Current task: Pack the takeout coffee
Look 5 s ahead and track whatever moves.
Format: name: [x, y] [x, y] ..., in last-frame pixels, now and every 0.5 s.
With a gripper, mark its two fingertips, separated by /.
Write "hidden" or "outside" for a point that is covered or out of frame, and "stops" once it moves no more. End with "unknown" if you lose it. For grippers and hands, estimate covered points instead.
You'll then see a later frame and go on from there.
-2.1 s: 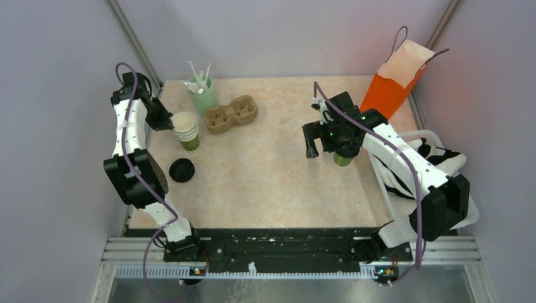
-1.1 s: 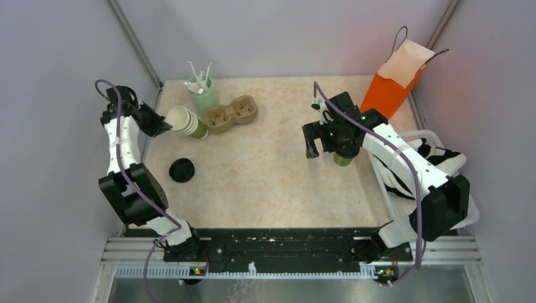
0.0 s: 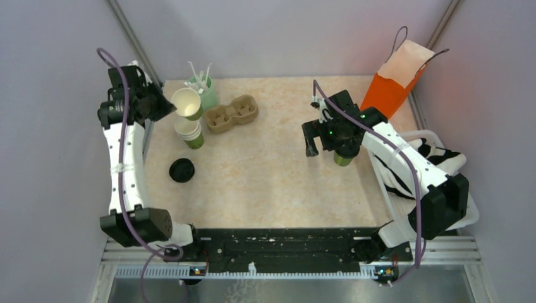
green paper cup: [188, 104] [286, 165] [291, 174] stops
black cup lid: [182, 170] hidden [182, 170] [182, 170] [182, 170] [182, 170] [180, 171] [191, 158] [251, 136] [289, 120] [291, 114]
robot's left gripper: [175, 108]/[175, 108] [276, 158]/[276, 158] [269, 164]/[280, 166] [184, 165]/[200, 158] [186, 168]/[197, 164] [189, 168]/[195, 167] [191, 168]/[191, 168] [185, 153]/[185, 153] [267, 124]/[267, 124] [285, 111]/[285, 111] [286, 108]/[286, 108]
robot's right gripper: [307, 154]/[330, 147] [319, 139]/[344, 131] [322, 138]/[348, 131] [319, 144]/[344, 136] [317, 146]/[341, 137] [316, 147]/[340, 138] [315, 148]/[339, 139] [314, 148]/[339, 139] [305, 140]/[328, 130] [299, 114]/[316, 109] [294, 108]/[305, 111]

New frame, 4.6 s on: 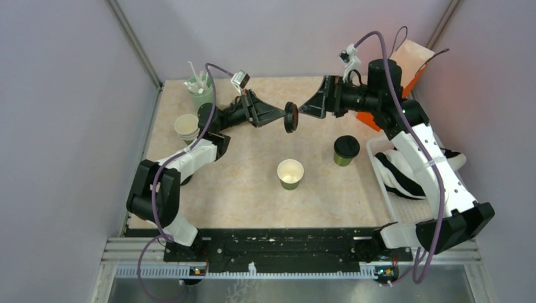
black cup lid: [291, 117] [291, 113] [293, 111] [293, 111] [294, 111] [299, 118] [288, 166] [291, 169] stops
robot's left gripper: [285, 111]/[285, 111] [286, 107]/[286, 107] [287, 105]/[287, 105] [288, 106]/[288, 106] [288, 105]/[288, 105] [277, 116]/[277, 111] [242, 135]/[253, 131] [221, 146]/[237, 143] stops
robot's right gripper: [299, 109]/[315, 106] [293, 108]/[304, 111] [291, 108]/[301, 111] [291, 108]/[299, 111] [292, 108]/[299, 111] [296, 114]/[306, 116] [280, 166]/[298, 157] [285, 171]/[302, 159] [283, 173]/[300, 161] stops

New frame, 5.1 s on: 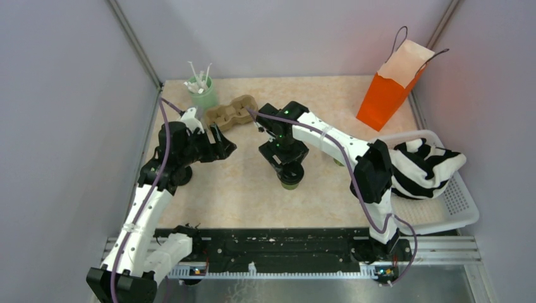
robot's left gripper: [218, 148]/[235, 145] [218, 148]/[235, 146] [218, 148]/[235, 146] [218, 148]/[235, 146] [218, 148]/[236, 146] [250, 156]/[265, 154] [274, 171]/[284, 166] [278, 171]/[287, 168] [278, 171]/[285, 169] [277, 169]/[288, 165] [282, 163]/[290, 160]
robot's right gripper: [281, 175]/[298, 163] [282, 173]/[299, 161] [282, 173]/[299, 161] [282, 175]/[299, 163] [280, 173]/[300, 159] [298, 162]/[318, 156] [303, 164]/[313, 167] [299, 172]/[306, 173] [299, 170]/[305, 171] [301, 165]/[308, 168] [299, 169]/[308, 172]

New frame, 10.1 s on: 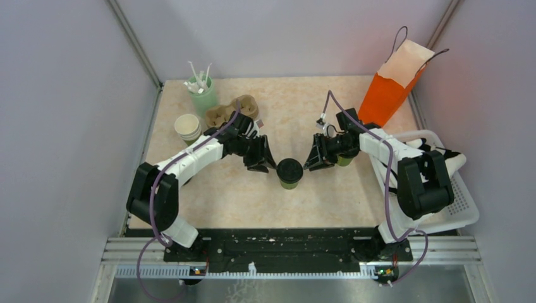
robot's left gripper: [269, 171]/[277, 168] [269, 172]/[277, 170] [269, 172]/[278, 169] [270, 172]/[279, 170] [270, 173]/[279, 171] [271, 175]/[280, 173] [271, 174]/[281, 173] [268, 175]/[281, 174] [266, 161]/[282, 159] [285, 159]/[292, 158] [282, 167]/[286, 166]

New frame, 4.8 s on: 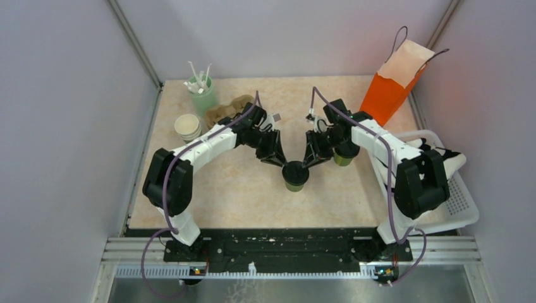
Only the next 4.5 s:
robot's left gripper: [283, 165]/[287, 164] [278, 170]/[289, 168] [281, 173]/[289, 171] [290, 162]/[297, 160] [281, 161]/[294, 158] [276, 178]/[287, 174] [280, 179]/[287, 176] stops

